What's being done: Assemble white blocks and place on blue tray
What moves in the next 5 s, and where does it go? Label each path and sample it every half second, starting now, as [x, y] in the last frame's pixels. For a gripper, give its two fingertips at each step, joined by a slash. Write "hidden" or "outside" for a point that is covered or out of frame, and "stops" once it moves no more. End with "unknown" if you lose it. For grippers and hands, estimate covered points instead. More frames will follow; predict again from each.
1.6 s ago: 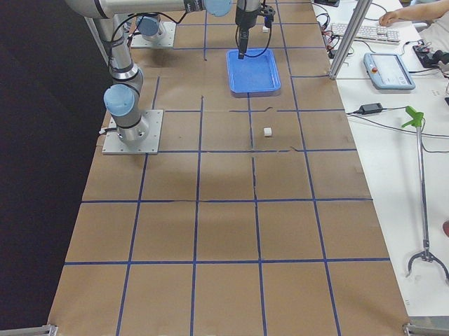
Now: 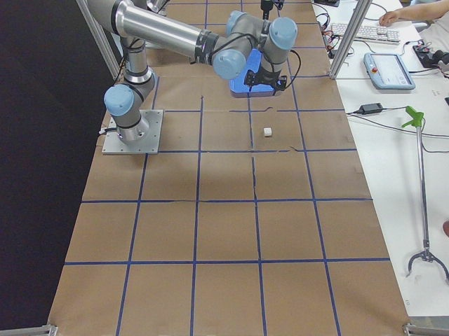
small white block: hidden [267, 26] [259, 42] [253, 56] [250, 64] [249, 69] [249, 69] [249, 69] hidden hidden hidden
robot's left gripper: [265, 25]/[264, 29] [266, 24]/[265, 27] [263, 36]/[260, 39] [255, 54]/[249, 55] [253, 65]/[247, 65] [255, 67]/[245, 67] [257, 52]/[241, 52] [243, 22]/[227, 22] [240, 4]/[226, 9] outside/[234, 0] outside
robot's right gripper: [251, 90]/[273, 94] [262, 113]/[283, 114] [265, 129]/[284, 126] [259, 132]/[277, 130] [258, 133]/[275, 131] [262, 132]/[272, 131] [265, 131]/[272, 131] [268, 116]/[275, 116] [258, 94]/[265, 93] [254, 76]/[261, 76] [251, 69]/[257, 69]

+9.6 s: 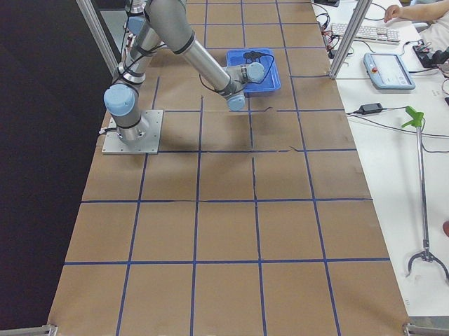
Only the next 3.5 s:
robot's right gripper: [247, 72]/[253, 72] [246, 72]/[254, 72] [246, 72]/[254, 72] [246, 70]/[259, 71] [252, 67]/[268, 72] [251, 67]/[264, 77] [248, 67]/[254, 81] [247, 56]/[248, 71]

